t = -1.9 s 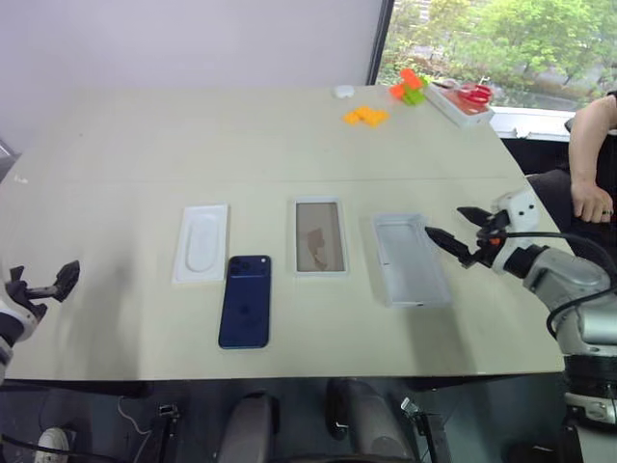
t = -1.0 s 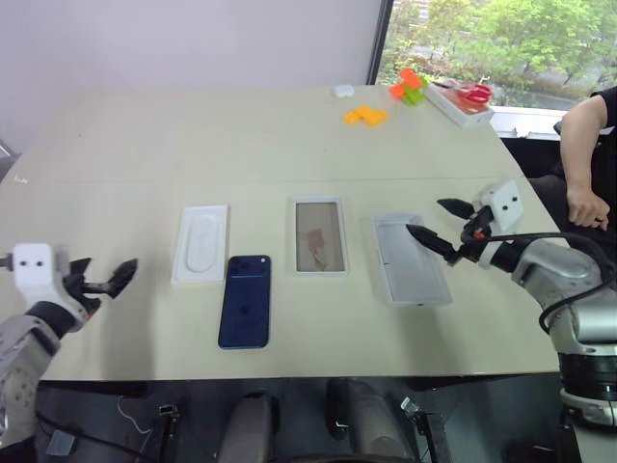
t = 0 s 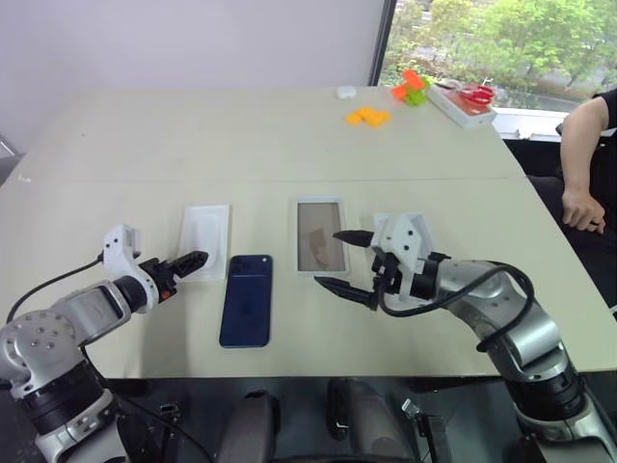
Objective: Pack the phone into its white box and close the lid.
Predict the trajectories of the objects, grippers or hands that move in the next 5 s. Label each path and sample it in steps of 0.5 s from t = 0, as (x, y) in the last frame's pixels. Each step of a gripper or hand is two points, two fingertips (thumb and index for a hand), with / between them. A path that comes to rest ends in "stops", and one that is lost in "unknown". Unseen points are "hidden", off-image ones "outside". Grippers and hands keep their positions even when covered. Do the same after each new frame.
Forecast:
white tray insert: (202, 243) (210, 236) (220, 218) (278, 222) (318, 227) (320, 231) stops
left gripper: (207, 255)/(183, 269) (194, 257)/(190, 262) (205, 239)/(201, 247) (264, 240)/(264, 250) (307, 241)/(305, 253) (322, 239)/(305, 259) (314, 238)/(292, 255) (249, 259)/(218, 243) (241, 294)/(214, 263) (235, 300)/(208, 275) (223, 297)/(195, 288)
right gripper: (314, 278)/(333, 234) (314, 277)/(333, 234) (316, 274)/(336, 231) (330, 266)/(350, 224) (338, 261)/(359, 220) (338, 261)/(359, 220) (342, 258)/(362, 219) (334, 237)/(342, 223) (311, 240)/(314, 235) (299, 261)/(302, 256) (294, 282)/(296, 277)

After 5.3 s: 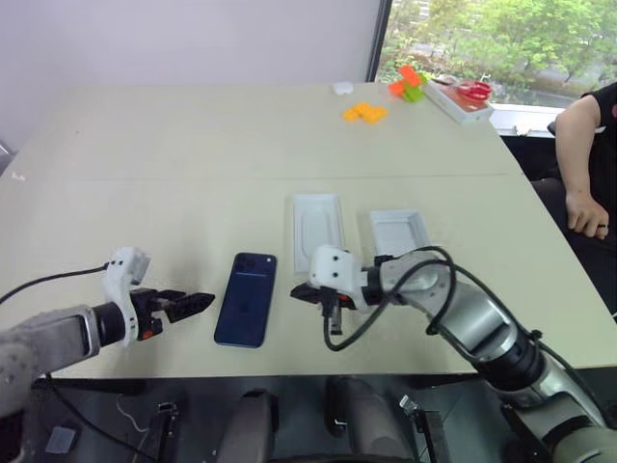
white tray insert: (319, 234) (319, 234) (319, 234) (319, 234) (319, 234) (319, 234) (319, 234) (321, 236) (324, 256) (328, 283) (331, 284)
dark blue phone: (247, 301) (248, 301) (250, 302) (249, 304) (250, 301) (243, 285) (233, 265) (238, 259) (244, 257) (267, 256) (298, 269)
white box base: (320, 236) (320, 236) (320, 236) (320, 236) (320, 236) (320, 236) (320, 236) (321, 238) (324, 258) (328, 285) (331, 286)
left gripper: (215, 296)/(187, 295) (233, 300)/(211, 306) (250, 306)/(230, 313) (254, 310)/(241, 317) (249, 308)/(243, 314) (239, 292)/(233, 299) (230, 273)/(226, 279) (237, 267)/(233, 273) (243, 264)/(239, 270) (265, 263)/(262, 268) (296, 274)/(292, 279)
right gripper: (290, 294)/(292, 290) (286, 294)/(287, 290) (277, 294)/(278, 290) (272, 294)/(273, 290) (274, 293)/(275, 289) (291, 279)/(292, 276) (314, 271)/(316, 259) (325, 283)/(327, 265) (334, 303)/(335, 295) (342, 340)/(342, 311) (353, 326)/(354, 291)
human hand: (567, 218)/(571, 228) (564, 215)/(567, 225) (562, 212)/(565, 222) (559, 215)/(563, 225) (560, 218)/(564, 228) (562, 216)/(564, 225) (561, 208)/(563, 217) (562, 202)/(564, 211) (563, 208)/(566, 217) (564, 217)/(567, 226) (570, 221)/(573, 230)

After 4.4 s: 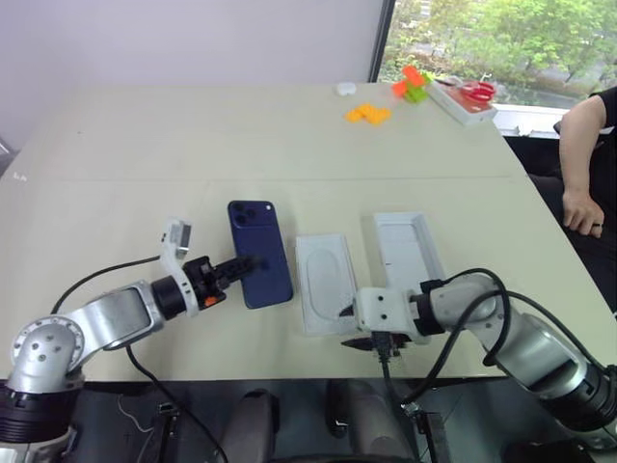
dark blue phone: (260, 254) (292, 266) (323, 279) (331, 281) (333, 281) (333, 284) (333, 287) (337, 288) stops
white box base: (327, 285) (330, 285) (334, 286) (335, 287) (335, 287) (335, 287) (335, 287) (338, 289) stops
left gripper: (259, 260)/(255, 266) (290, 271)/(286, 277) (321, 282)/(316, 288) (327, 284)/(321, 290) (328, 280)/(315, 288) (319, 273)/(295, 282) (266, 264)/(239, 263) (242, 280)/(215, 265) (266, 287)/(248, 277) (290, 295)/(281, 289) (312, 299)/(310, 296)
right gripper: (340, 343)/(339, 314) (351, 328)/(352, 295) (361, 314)/(364, 276) (371, 312)/(374, 275) (373, 313)/(376, 275) (372, 312)/(376, 275) (367, 301)/(372, 270) (361, 278)/(362, 273) (362, 282)/(364, 277) (364, 285)/(366, 282) (368, 287)/(370, 285)
human hand: (563, 216)/(566, 226) (569, 220)/(572, 230) (574, 224)/(577, 234) (575, 222)/(577, 232) (575, 222)/(577, 231) (574, 222)/(577, 232) (574, 215)/(575, 225) (578, 202)/(577, 211) (579, 209)/(579, 219) (579, 217)/(580, 227) (578, 223)/(580, 233)

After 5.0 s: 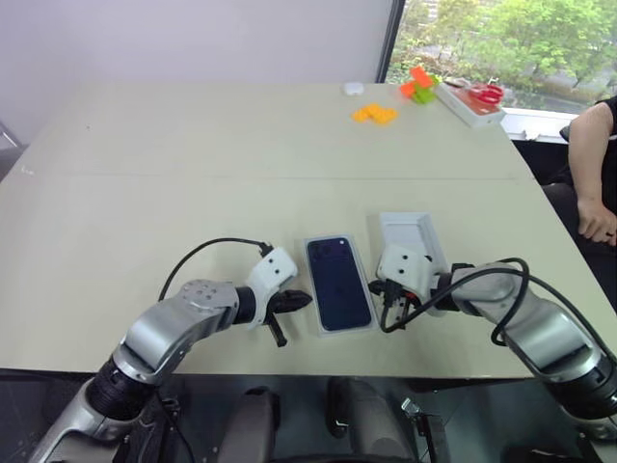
white box lid with phone picture: (417, 260) (417, 260) (417, 260) (417, 260) (417, 260) (387, 251) (335, 234) (283, 218) (289, 254) (304, 260) (321, 266)
left gripper: (312, 299)/(310, 296) (315, 296)/(313, 293) (318, 293)/(316, 290) (304, 289)/(302, 286) (301, 293)/(299, 290) (291, 284)/(289, 281) (267, 260)/(265, 257) (243, 236)/(241, 233) (256, 239)/(254, 236) (292, 250)/(290, 247) (293, 252)/(292, 250)
right gripper: (368, 287)/(370, 285) (371, 286)/(373, 283) (374, 285)/(375, 282) (380, 280)/(395, 259) (382, 273)/(405, 258) (357, 259)/(377, 260) (317, 240)/(334, 246) (277, 220)/(291, 232) (296, 239)/(307, 250) (335, 229)/(341, 236) (363, 232)/(367, 234)
human hand: (578, 223)/(580, 233) (576, 211)/(576, 221) (573, 199)/(572, 209) (573, 204)/(573, 214) (577, 217)/(580, 228) (575, 214)/(578, 225) (568, 201)/(568, 211) (560, 187)/(559, 197) (562, 198)/(562, 208) (563, 214)/(565, 223) (565, 213)/(567, 222)

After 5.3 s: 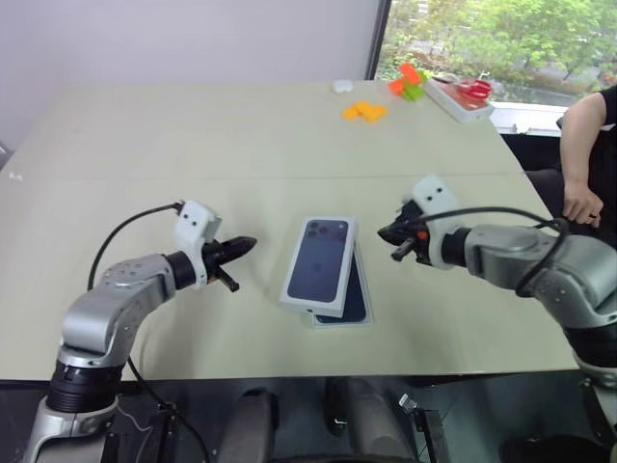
white box lid with phone picture: (319, 264) (322, 265) (326, 268) (332, 271) (337, 274) (339, 276) (339, 276) (339, 276) (339, 276) (343, 275) (345, 275)
left gripper: (256, 241)/(255, 239) (284, 259)/(282, 256) (297, 270)/(295, 267) (301, 275)/(299, 272) (306, 281)/(304, 278) (306, 280)/(304, 277) (301, 274)/(299, 271) (292, 273)/(290, 270) (303, 282)/(301, 279) (311, 285)/(309, 282) (314, 282)/(312, 279)
right gripper: (377, 232)/(381, 231) (360, 248)/(364, 245) (355, 256)/(358, 253) (359, 259)/(362, 256) (363, 262)/(365, 259) (369, 261)/(371, 259) (380, 257)/(382, 254) (383, 254)/(384, 251) (370, 258)/(372, 255) stops

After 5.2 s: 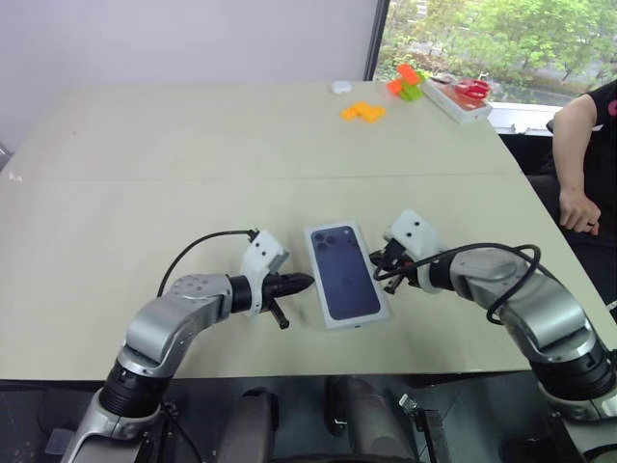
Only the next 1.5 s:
left gripper: (314, 281)/(312, 278) (315, 281)/(313, 278) (305, 246)/(303, 243) (308, 243)/(307, 240)
right gripper: (368, 258)/(370, 255) (370, 262)/(372, 259) (389, 267)/(390, 264) (364, 311)/(366, 307)
human hand: (560, 214)/(562, 225) (554, 204)/(555, 213) (555, 210)/(557, 220) (556, 215)/(559, 226)

